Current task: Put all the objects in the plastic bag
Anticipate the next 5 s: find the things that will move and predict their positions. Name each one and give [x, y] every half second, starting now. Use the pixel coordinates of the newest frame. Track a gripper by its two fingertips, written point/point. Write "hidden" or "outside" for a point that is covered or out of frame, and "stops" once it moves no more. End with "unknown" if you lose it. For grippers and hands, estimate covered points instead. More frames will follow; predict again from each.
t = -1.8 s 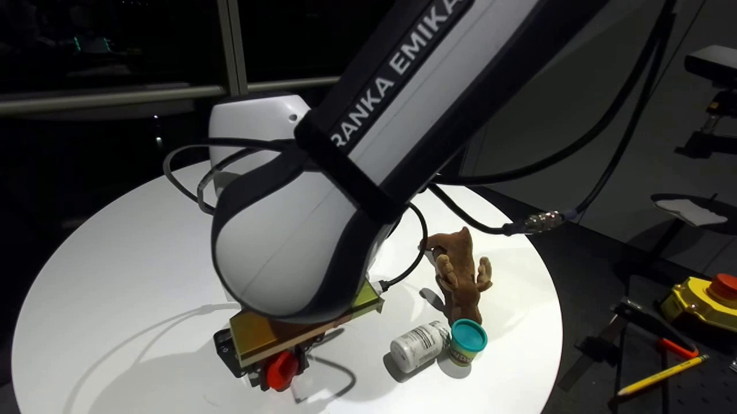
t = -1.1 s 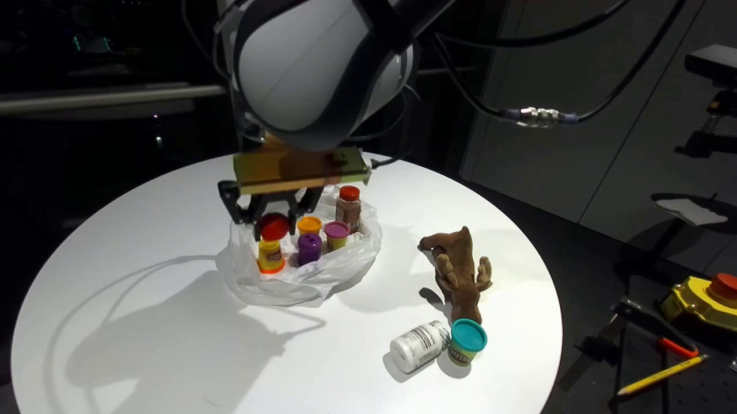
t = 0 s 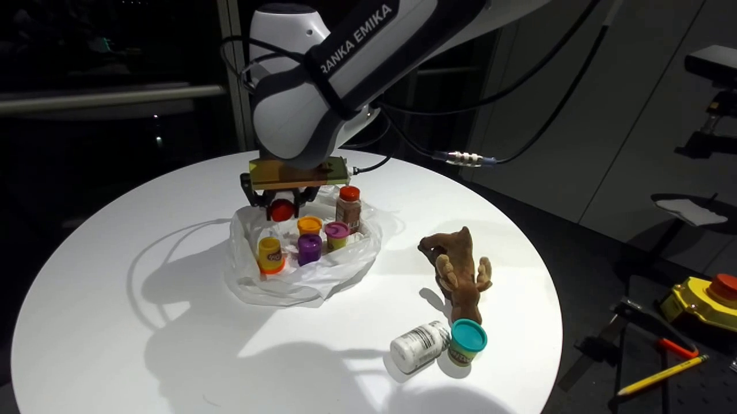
red toy fruit: [281, 210] [272, 221] [267, 227] stops
white pill bottle: [420, 346] [420, 346] [420, 346] [420, 346] [420, 346] [420, 346] [420, 346] [417, 342] [415, 338] [396, 316] [333, 239]
gripper: [294, 215]/[270, 218] [294, 206]/[248, 211] [318, 188]/[270, 197] [366, 212]/[330, 237] [435, 269]/[434, 310] [433, 298]/[458, 350] [408, 321]/[447, 374] [401, 323]/[439, 369] [407, 327]/[433, 357] [394, 308]/[409, 331] [338, 232]/[338, 253]

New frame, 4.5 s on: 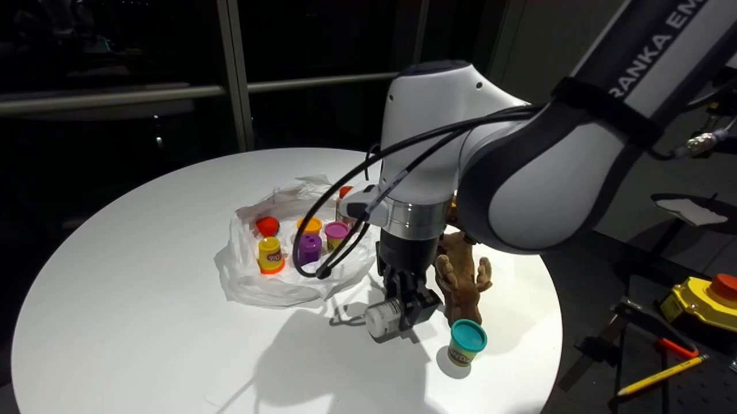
white pill bottle: [394, 314] [332, 238] [324, 227] [303, 221] [282, 216] [288, 230] stops
gripper: [391, 306]/[406, 328] [336, 227]/[335, 248] [334, 219]/[328, 238] [312, 211]/[303, 230] [292, 207]/[280, 228] [295, 190]/[270, 224] [333, 167]/[305, 199] [411, 192]/[376, 223] [482, 286]/[438, 312] [494, 322]/[449, 344] [490, 330]/[450, 351]

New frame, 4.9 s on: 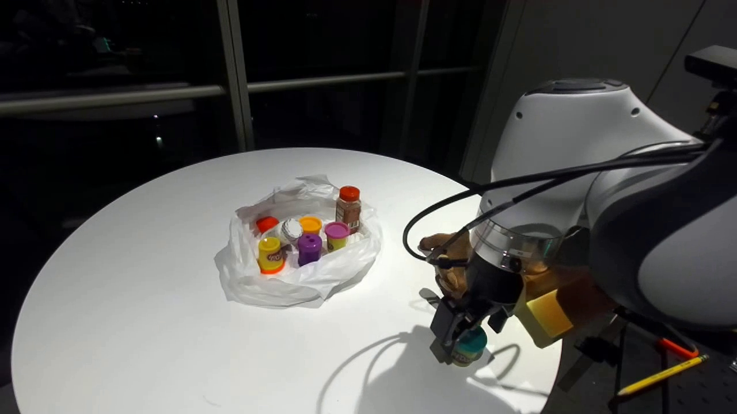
Play-Doh tub with teal lid: [468, 343] [473, 338] [424, 267] [348, 207] [323, 194] [311, 215] stops
gripper: [491, 329]/[448, 351] [481, 338]/[458, 349] [438, 272]/[414, 282] [351, 200]/[326, 204] [334, 197]/[313, 199] [324, 190]/[294, 193] [328, 167]/[287, 168] [386, 166]/[342, 168] [469, 199]/[423, 202] [523, 235]/[475, 242] [494, 242]/[450, 241]

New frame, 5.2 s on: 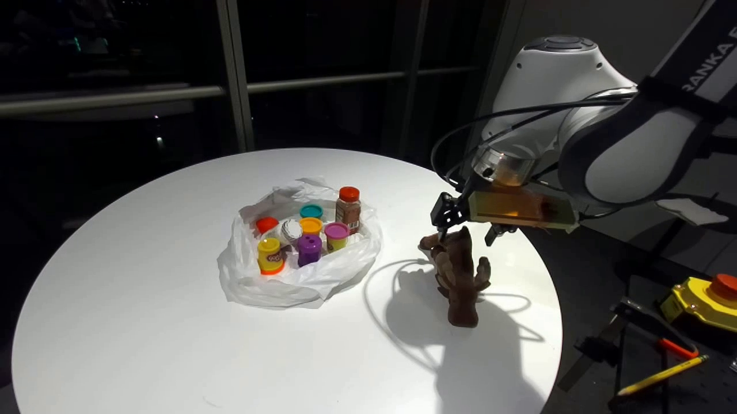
brown plush moose: [457, 275] [456, 275] [450, 241] [412, 196] [352, 196] [316, 203] [302, 214] [300, 226] stops
gripper: [485, 243]/[442, 240] [467, 248]/[441, 244] [462, 230]/[454, 229] [419, 147]/[412, 146] [363, 160]/[356, 157] [322, 168]/[315, 166] [323, 184]/[316, 181] [309, 198]/[303, 196] [320, 200]/[293, 192] [317, 171]/[271, 157] [319, 134]/[264, 129]

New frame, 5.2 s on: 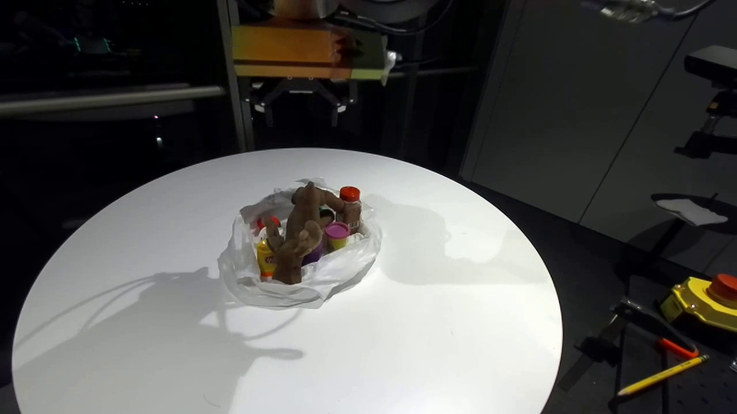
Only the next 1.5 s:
gripper: [331, 119]/[273, 120] [386, 158]/[324, 170] [494, 193]/[452, 217] [544, 148]/[516, 159]

